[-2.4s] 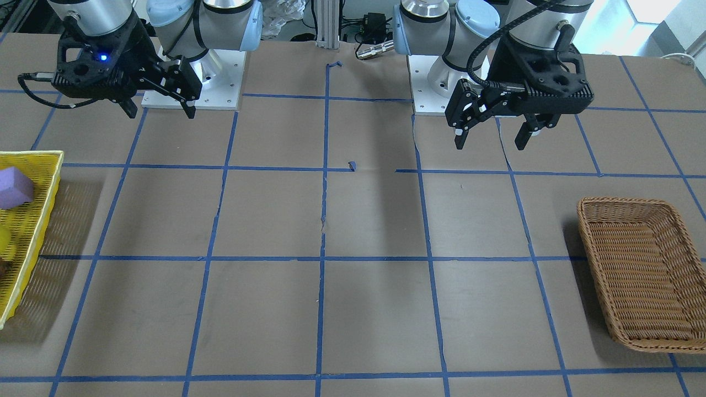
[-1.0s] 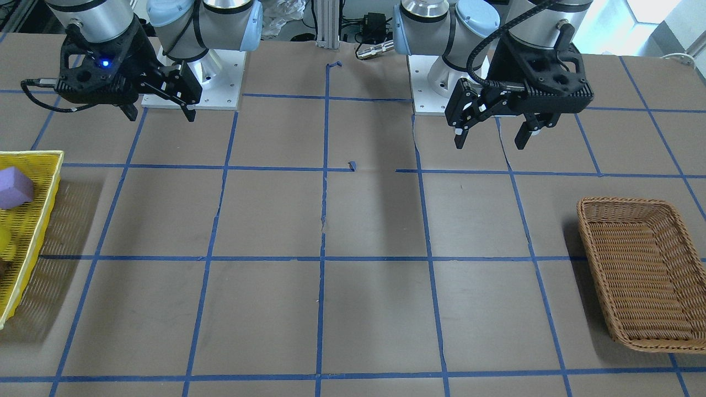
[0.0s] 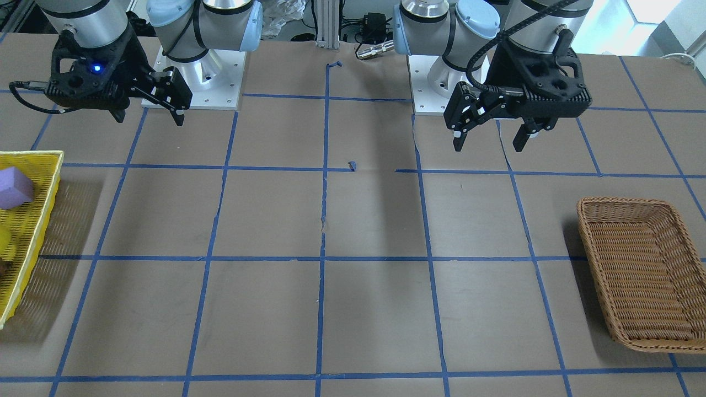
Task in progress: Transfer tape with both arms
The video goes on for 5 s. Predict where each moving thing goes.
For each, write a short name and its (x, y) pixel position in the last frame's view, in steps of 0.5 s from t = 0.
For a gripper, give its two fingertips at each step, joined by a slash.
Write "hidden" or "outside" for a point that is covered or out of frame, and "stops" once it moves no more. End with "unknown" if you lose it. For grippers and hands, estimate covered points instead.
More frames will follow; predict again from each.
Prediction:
robot's right gripper: (173, 123)/(118, 119) (177, 124)/(122, 120) (185, 124)/(132, 121) (193, 124)/(141, 122) (193, 124)/(141, 122) (191, 124)/(139, 121) (191, 124)/(139, 121) (193, 124)/(142, 122) (193, 125)/(141, 123) (180, 129)/(127, 128) (72, 151)/(14, 146)

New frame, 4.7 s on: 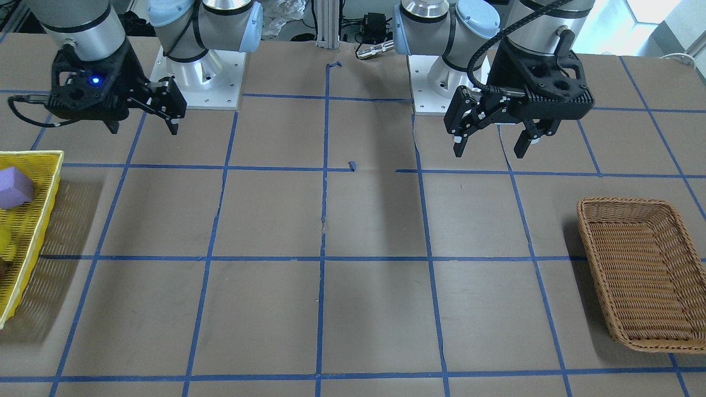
yellow tape roll: (1, 241) (1, 241) (1, 241) (1, 241) (1, 241) (9, 238) (18, 235) (74, 229) (212, 220) (275, 210) (305, 199)
robot's right gripper: (142, 134)/(85, 132) (21, 176)/outside outside outside outside outside outside (80, 247)/(74, 241) (238, 234)/(232, 227) (313, 219)/(307, 213) (336, 209)/(330, 203)

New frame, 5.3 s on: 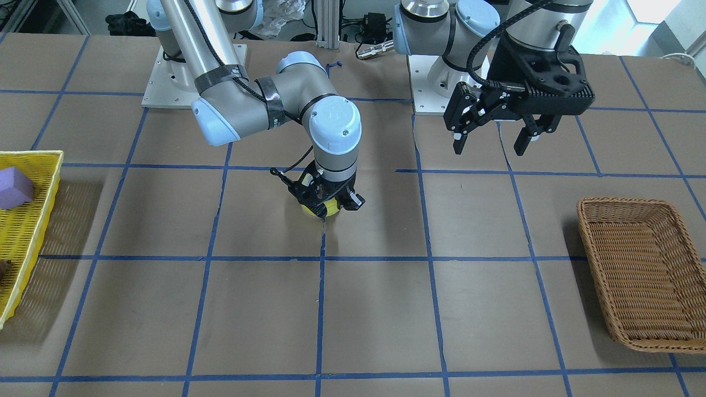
yellow tape roll: (321, 193) (321, 193) (321, 193) (321, 193) (321, 193) (321, 193) (321, 193) (321, 193) (321, 193) (356, 204) (393, 216)
robot's left gripper: (514, 152)/(459, 151) (515, 151)/(460, 150) (518, 146)/(462, 146) (514, 141)/(459, 140) (506, 133)/(452, 132) (446, 160)/(396, 159) (397, 196)/(356, 196) (373, 194)/(336, 192) (361, 197)/(327, 195) (346, 200)/(337, 199) (374, 209)/(364, 208)
robot's right gripper: (340, 204)/(333, 199) (338, 203)/(331, 197) (345, 213)/(319, 191) (274, 216)/(239, 189) (190, 186)/(142, 164) (191, 168)/(137, 155) (182, 165)/(127, 158) (180, 163)/(125, 156) (180, 157)/(125, 150) stops

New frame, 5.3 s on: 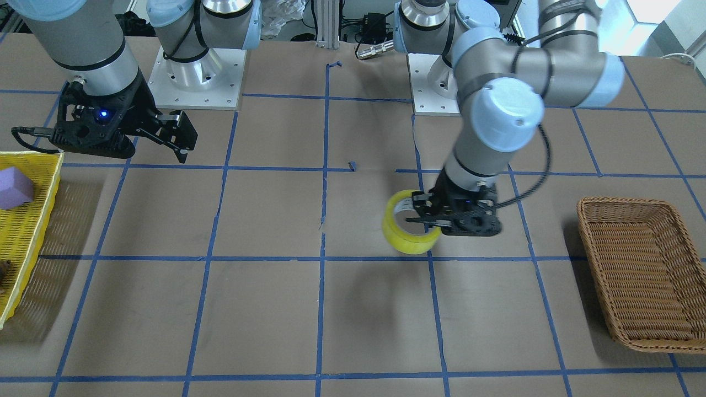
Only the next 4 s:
yellow tape roll: (411, 222) (488, 237) (564, 252) (640, 267) (635, 276) stops
robot's left gripper: (439, 223)/(429, 222) (589, 244)/(577, 242) (666, 265)/(655, 263) (668, 278)/(658, 276) (669, 282)/(651, 276) (666, 286)/(630, 271) (607, 265)/(569, 252) (545, 211)/(500, 204) (529, 144)/(474, 143)

